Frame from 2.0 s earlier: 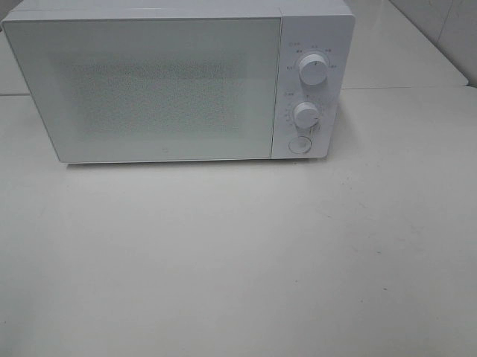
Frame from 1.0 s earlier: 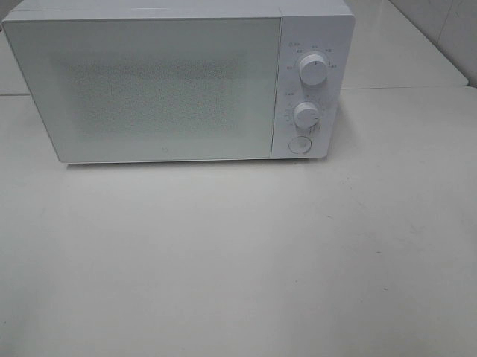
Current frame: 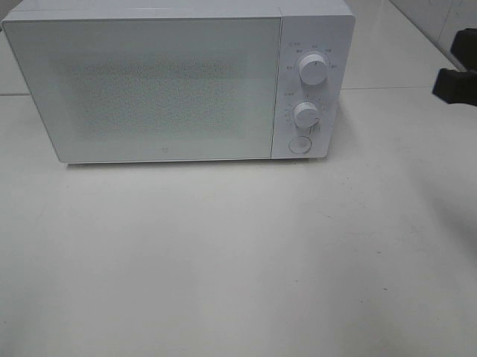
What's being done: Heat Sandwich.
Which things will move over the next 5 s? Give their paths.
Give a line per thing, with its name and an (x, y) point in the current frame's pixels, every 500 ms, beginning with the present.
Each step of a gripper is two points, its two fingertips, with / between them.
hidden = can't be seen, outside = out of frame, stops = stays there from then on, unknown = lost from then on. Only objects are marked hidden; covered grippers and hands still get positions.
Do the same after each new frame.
white microwave door: (153, 91) (153, 91) (153, 91) (153, 91) (153, 91) (153, 91) (153, 91) (153, 91) (128, 117) (103, 144) (81, 164)
black robot gripper: (435, 91)/(441, 73) (389, 110)/(394, 98) (344, 130)/(348, 122) (304, 145)/(307, 143) (298, 147)/(301, 144) stops

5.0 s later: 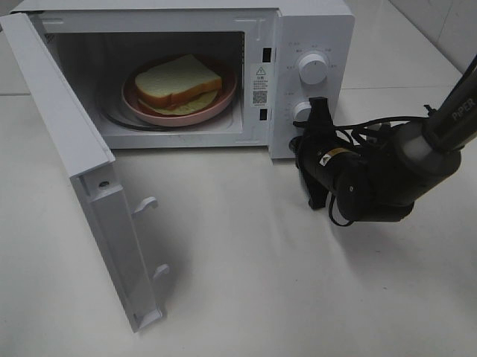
black robot gripper: (298, 147)/(300, 142) (298, 147)/(300, 143) (300, 144)/(302, 140) (318, 140)/(321, 135) (334, 136)/(335, 128) (336, 135)/(328, 111) (340, 139)/(320, 111) (354, 144)/(332, 112) (352, 145)/(333, 122) (335, 147)/(319, 143) (326, 148)/(310, 152)

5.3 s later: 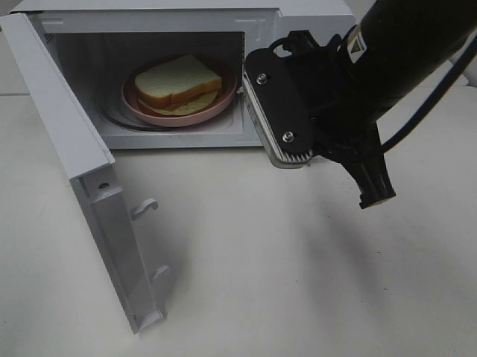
black robot gripper: (324, 149)/(307, 152) (298, 162)/(270, 178) (275, 153)/(251, 171) (252, 144)/(233, 163) (227, 133)/(211, 157) (210, 122)/(197, 151) (209, 114)/(199, 143) (209, 106)/(200, 134) (207, 106)/(199, 134) (199, 103)/(194, 130) (193, 110)/(191, 134)

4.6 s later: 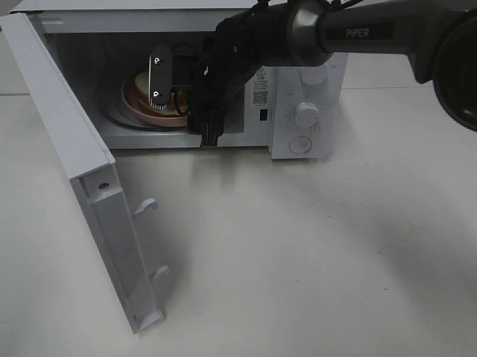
pink plate: (180, 92) (180, 92) (177, 91) (180, 90) (183, 89) (182, 92) (180, 94) (178, 98) (176, 107) (168, 118) (184, 123)
sandwich: (178, 85) (178, 85) (176, 84) (178, 84) (181, 83) (180, 86) (178, 88) (176, 92) (173, 100) (165, 109) (180, 115)
black robot gripper: (198, 103)/(192, 129) (192, 112)/(191, 135) (188, 117)/(188, 132) (187, 116)/(187, 129) (186, 115)/(186, 126) (187, 117)/(187, 127) (187, 119)/(187, 129) (188, 123)/(188, 132) (189, 132)/(189, 141) (189, 142)/(189, 152) (212, 149)/(211, 160)

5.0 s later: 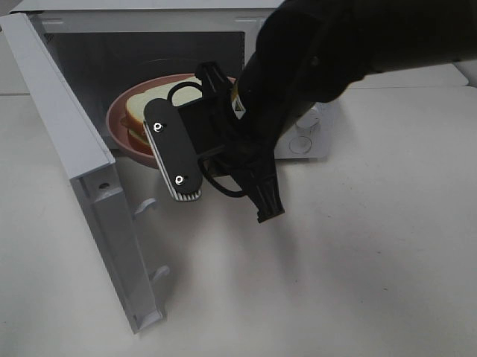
pink plate: (184, 123) (209, 154) (259, 167) (302, 176) (343, 176) (417, 166) hidden hidden hidden hidden (476, 219)
sandwich: (180, 115) (204, 144) (252, 155) (293, 164) (336, 165) (414, 157) hidden hidden hidden hidden (476, 209)
black robot gripper: (212, 149)/(211, 160) (253, 186)/(252, 199) (312, 199)/(309, 213) (361, 207)/(357, 222) (392, 206)/(389, 221) (423, 196)/(421, 210) (461, 180)/(459, 192) (476, 182)/(476, 194) (474, 196)/(472, 208) (461, 204)/(448, 216) (448, 211)/(424, 224)

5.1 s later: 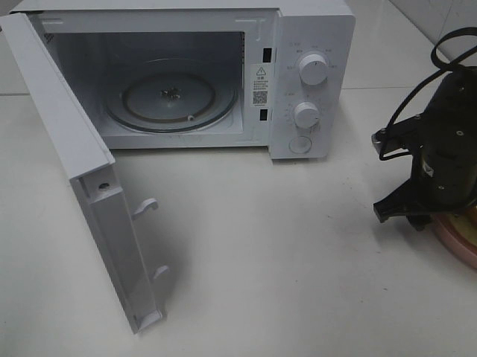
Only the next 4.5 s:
black robot gripper: (446, 213)/(419, 225) (439, 188)/(410, 201) outside outside outside outside outside outside outside outside

